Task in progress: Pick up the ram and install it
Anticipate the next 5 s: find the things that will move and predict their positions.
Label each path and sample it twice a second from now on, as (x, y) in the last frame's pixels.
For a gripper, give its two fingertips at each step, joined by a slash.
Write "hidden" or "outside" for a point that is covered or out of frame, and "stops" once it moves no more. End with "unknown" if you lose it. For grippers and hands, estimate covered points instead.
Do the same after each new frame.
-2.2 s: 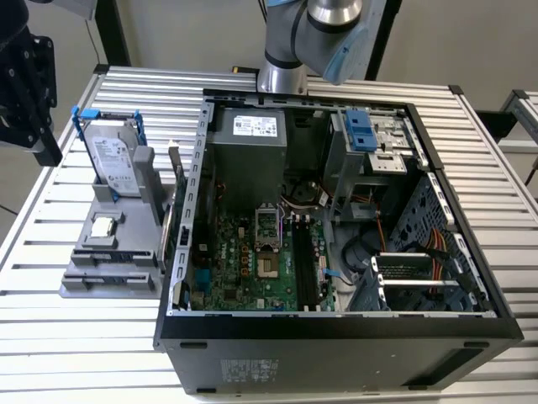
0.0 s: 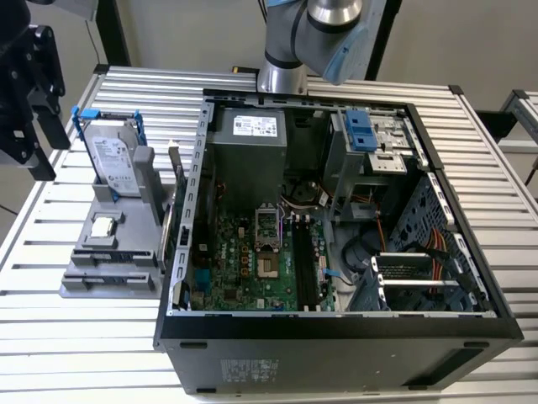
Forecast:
robot gripper: (45, 178)/(61, 147) (45, 179)/(62, 148) (46, 180)/(63, 149) (47, 181)/(65, 150) (48, 182)/(65, 151) (49, 183)/(66, 152) (50, 185)/(67, 154) (50, 186)/(68, 155) (51, 188)/(68, 157) (53, 190)/(69, 158) (54, 192)/(70, 160)

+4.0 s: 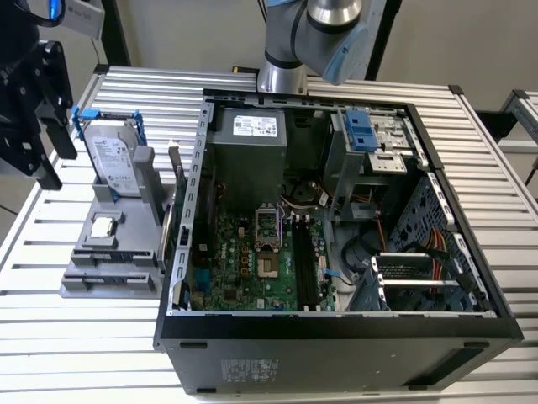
robot gripper: (51, 188)/(68, 157) (53, 190)/(69, 158) (54, 192)/(70, 160) (55, 193)/(71, 163) (56, 196)/(72, 165) (57, 198)/(73, 167) (58, 200)/(74, 169) (59, 201)/(75, 171) (60, 203)/(76, 173) (62, 206)/(77, 175) (63, 207)/(78, 177)

